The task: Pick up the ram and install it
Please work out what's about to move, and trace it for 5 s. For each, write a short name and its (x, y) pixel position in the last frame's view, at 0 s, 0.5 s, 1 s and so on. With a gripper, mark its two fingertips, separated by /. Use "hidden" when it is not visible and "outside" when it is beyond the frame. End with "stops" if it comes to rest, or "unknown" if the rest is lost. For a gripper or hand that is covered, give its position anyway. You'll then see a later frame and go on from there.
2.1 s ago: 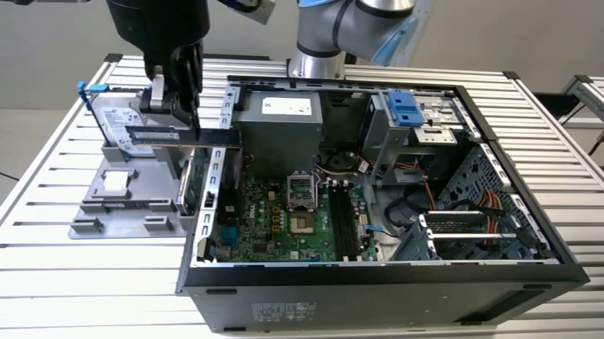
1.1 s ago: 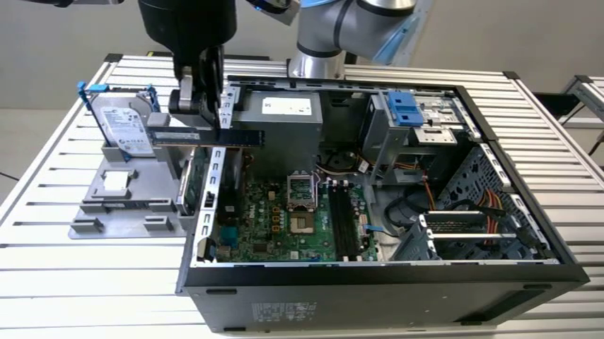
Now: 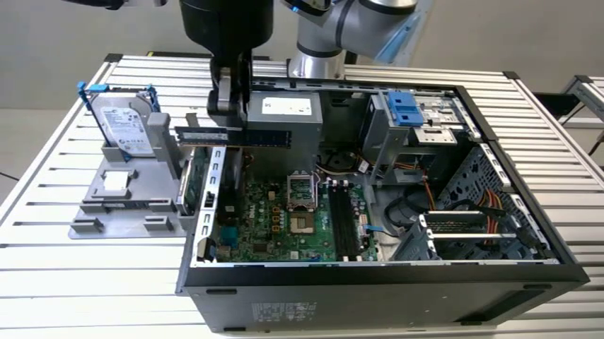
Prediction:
dark blue RAM stick: (233, 137) (243, 137) (252, 137) (261, 137) (268, 137) (276, 137) (284, 137) (293, 137) (299, 137) (307, 138) (315, 138)
gripper: (239, 137)/(239, 137) (248, 137)/(248, 137) (256, 137)/(256, 137) (265, 137)/(265, 137) (274, 138)/(274, 138) (283, 138)/(283, 138) (290, 138)/(290, 138) (297, 138)/(297, 138) (306, 138)/(306, 138) (313, 138)/(313, 138) (319, 138)/(319, 138)

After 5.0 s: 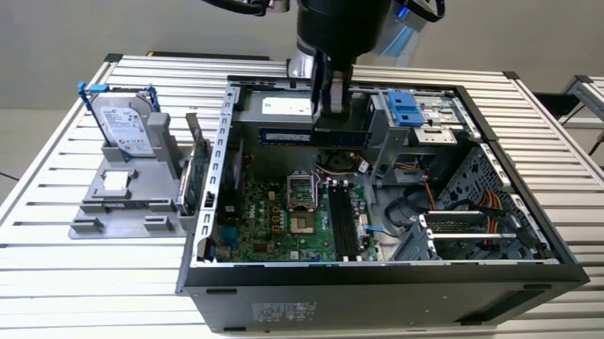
dark blue RAM stick: (315, 138) (322, 138) (329, 138) (336, 138) (343, 138) (351, 138) (359, 138) (364, 138) (368, 138) stops
gripper: (319, 138)/(319, 138) (326, 138)/(326, 138) (332, 138)/(332, 138) (338, 139)/(338, 139) (346, 139)/(346, 139) (355, 139)/(355, 139) (362, 139)/(362, 139) (367, 139)/(367, 139) (371, 139)/(371, 139) stops

